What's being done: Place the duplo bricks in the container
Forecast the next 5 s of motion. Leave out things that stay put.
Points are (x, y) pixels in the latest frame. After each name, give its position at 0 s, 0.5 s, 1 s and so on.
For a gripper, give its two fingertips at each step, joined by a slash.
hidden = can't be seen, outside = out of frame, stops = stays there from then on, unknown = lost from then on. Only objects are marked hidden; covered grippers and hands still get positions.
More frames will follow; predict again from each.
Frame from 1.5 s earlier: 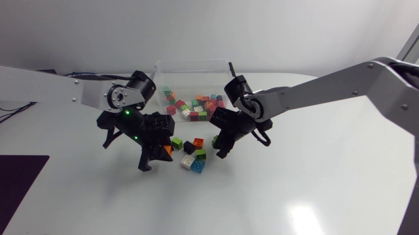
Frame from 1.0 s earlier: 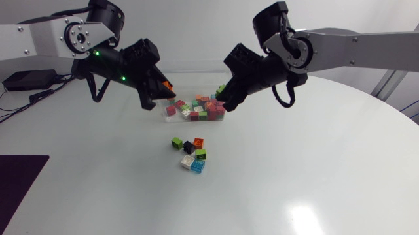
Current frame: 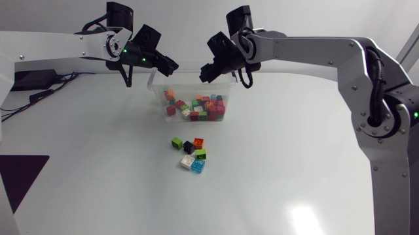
orange duplo brick: (170, 95) (170, 99) (170, 102) stops
lime green duplo brick: (177, 143) (177, 143) (177, 143) (177, 143) hidden (166, 147) (160, 140) (163, 91) (173, 63) (179, 102) (177, 110)
lime green duplo brick: (200, 154) (200, 154) (200, 154) (200, 154) (200, 154) (200, 154) (200, 154) (202, 141) (209, 81) (206, 65) (203, 99)
robot's left gripper: (167, 61)/(180, 69) (142, 61)/(160, 80) (163, 121)/(173, 141) (171, 135)/(182, 149) (174, 143)/(179, 149) (164, 150)/(168, 157) (161, 141)/(165, 149) (164, 94)/(169, 100) (172, 64)/(178, 68) (165, 56)/(181, 66) (154, 100)/(171, 118)
robot's right gripper: (200, 77)/(211, 70) (212, 83)/(229, 66) (217, 129)/(230, 109) (212, 149)/(224, 128) (204, 166)/(212, 144) (200, 164)/(207, 144) (202, 163)/(204, 155) (205, 150)/(206, 144) (209, 91)/(212, 86) (206, 73)/(210, 70) (203, 77)/(215, 68)

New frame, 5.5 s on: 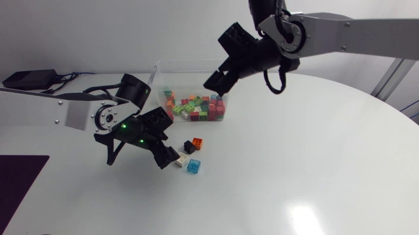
white duplo brick: (181, 159) (181, 159) (181, 155) (175, 147) (169, 112) (172, 74) (176, 74) (177, 93) (178, 104) stops
translucent blue duplo brick: (194, 166) (194, 166) (194, 166) (193, 168) (197, 144) (203, 92) (204, 79) (200, 96) (198, 106) stops
robot's left gripper: (167, 142)/(179, 162) (173, 157)/(183, 175) (179, 158)/(184, 165) (173, 158)/(177, 164) (163, 115)/(168, 121) (168, 77)/(174, 82) (173, 61)/(180, 66) (153, 51)/(173, 63) (162, 112)/(177, 131) (179, 137)/(190, 155) (190, 143)/(199, 160)
robot's right gripper: (203, 92)/(219, 75) (202, 164)/(214, 141) (197, 185)/(206, 162) (189, 178)/(196, 161) (194, 165)/(198, 157) (201, 101)/(207, 95) (201, 67)/(207, 63) (198, 79)/(215, 69) (206, 118)/(222, 100) (206, 150)/(217, 132) (199, 162)/(209, 144)

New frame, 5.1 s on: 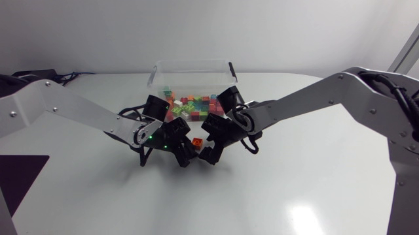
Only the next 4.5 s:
black duplo brick: (189, 147) (183, 148) (171, 133) (167, 85) (168, 63) (171, 69) (177, 92) (178, 99) stops
orange duplo brick: (197, 143) (197, 143) (198, 131) (203, 92) (205, 65) (208, 70) (214, 96) (215, 102) stops
robot's left gripper: (191, 144)/(198, 159) (184, 147)/(187, 153) (172, 143)/(176, 150) (170, 87)/(175, 93) (167, 62)/(173, 66) (171, 61)/(186, 66) (130, 51)/(152, 60) (85, 52)/(115, 64) (44, 61)/(83, 75) (34, 92)/(75, 104)
robot's right gripper: (199, 161)/(208, 143) (194, 155)/(204, 137) (194, 151)/(197, 145) (200, 102)/(204, 96) (203, 62)/(209, 57) (194, 76)/(207, 67) (229, 56)/(250, 43) (290, 50)/(325, 34) (347, 69)/(396, 54) (368, 115)/outside

